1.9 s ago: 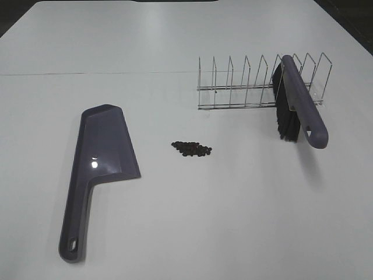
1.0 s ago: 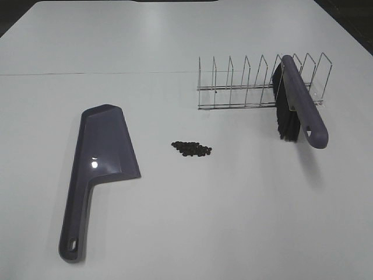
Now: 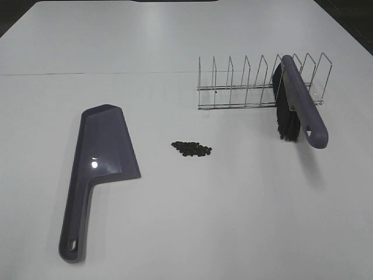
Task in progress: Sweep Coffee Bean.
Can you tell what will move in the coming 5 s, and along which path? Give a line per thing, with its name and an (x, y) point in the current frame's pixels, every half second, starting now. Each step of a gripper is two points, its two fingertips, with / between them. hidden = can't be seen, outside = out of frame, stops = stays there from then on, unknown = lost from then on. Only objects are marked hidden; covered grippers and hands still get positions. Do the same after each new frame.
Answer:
left gripper: outside outside outside outside outside outside outside outside outside (39, 192)/(88, 182) (61, 204)/(102, 198)

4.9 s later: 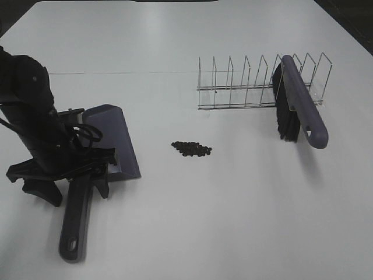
dark purple dustpan: (97, 167) (98, 168) (89, 164) (87, 160) (87, 161) (87, 162) (87, 162) (87, 162) (88, 162) (88, 163) (86, 165)
purple brush with black bristles: (298, 103) (298, 103) (298, 103) (298, 103) (298, 103) (298, 103) (298, 103) (298, 103) (301, 100) (315, 76) (334, 77)
left gripper: (58, 206)/(105, 198) (67, 200)/(91, 200) (53, 190)/(73, 194) (48, 184)/(68, 189) (48, 184)/(68, 190) (48, 184)/(68, 190) (48, 184)/(68, 190) (49, 185)/(69, 190) (49, 186)/(70, 191) (49, 186)/(69, 192) (47, 189)/(66, 194)
right gripper: outside outside outside outside outside (310, 59)/(351, 53) (285, 65)/(326, 62) (284, 88)/(318, 88) (288, 95)/(312, 94) (299, 73)/(320, 69) (321, 76)/(342, 69)

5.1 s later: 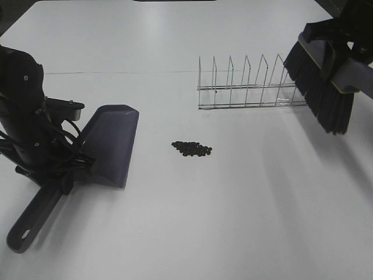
dark purple dustpan: (85, 165) (88, 167) (107, 166) (112, 164) (117, 162) (124, 162) (129, 160) (117, 143) (105, 145) (117, 163) (124, 168)
purple brush with black bristles: (337, 80) (329, 127) (297, 145) (246, 147) (195, 149) (163, 141) (166, 113) (220, 76) (260, 103) (266, 127) (223, 147)
dark coffee beans: (192, 149) (192, 149) (192, 149) (175, 148) (159, 148) hidden hidden (119, 134) (109, 135) (120, 150) (126, 154)
left gripper: (46, 189)/(66, 195) (48, 192)/(68, 198) (68, 190)/(88, 197) (75, 189)/(95, 195) (82, 187)/(102, 194) (89, 187)/(109, 194) (94, 188)/(115, 194) (81, 171)/(101, 176) (66, 168)/(85, 175) (77, 185)/(96, 193) (84, 192)/(104, 199)
right gripper: (325, 80)/(346, 72) (319, 129)/(339, 122) (279, 146)/(298, 138) (228, 144)/(248, 137) (178, 142)/(198, 136) (146, 134)/(167, 128) (153, 106)/(175, 101) (197, 73)/(220, 66) (233, 102)/(255, 94) (242, 128)/(262, 120) (204, 142)/(224, 135)

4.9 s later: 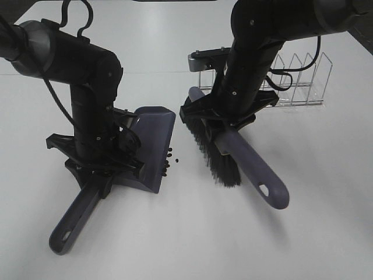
dark purple dustpan: (124, 167) (125, 169) (126, 169) (101, 134) (90, 128) (89, 122) (76, 119) (73, 118) (76, 117) (79, 116) (83, 114)
purple brush with black bristles: (231, 146) (175, 153) (166, 125) (236, 85) (285, 111) (339, 130) (345, 124) (323, 104) (308, 92) (303, 92) (300, 103)
left gripper: (84, 191)/(104, 198) (85, 194)/(105, 200) (86, 195)/(107, 202) (62, 163)/(84, 167) (50, 156)/(73, 161) (50, 151)/(73, 155) (37, 149)/(60, 153) (34, 147)/(57, 151) (37, 147)/(60, 150) (40, 147)/(64, 150) (45, 146)/(70, 149)
right gripper: (211, 142)/(231, 135) (157, 142)/(179, 136) (147, 115)/(170, 110) (212, 82)/(235, 74) (262, 113)/(286, 102) (320, 130)/(343, 119) (327, 124)/(347, 115) (306, 103)/(326, 96) (294, 89)/(313, 84) (289, 86)/(311, 81) (282, 80)/(319, 80)

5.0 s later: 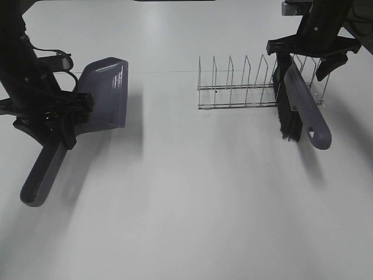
dark purple dustpan: (83, 114) (109, 117) (122, 148) stops
left gripper: (45, 146)/(70, 149) (74, 151)/(99, 153) (89, 180)/(111, 180) (85, 175)/(120, 172) (76, 169)/(124, 163) (14, 134)/(67, 130) outside outside outside outside outside
right gripper: (282, 80)/(319, 80) (305, 20)/(353, 16) outside outside outside outside outside outside outside outside outside

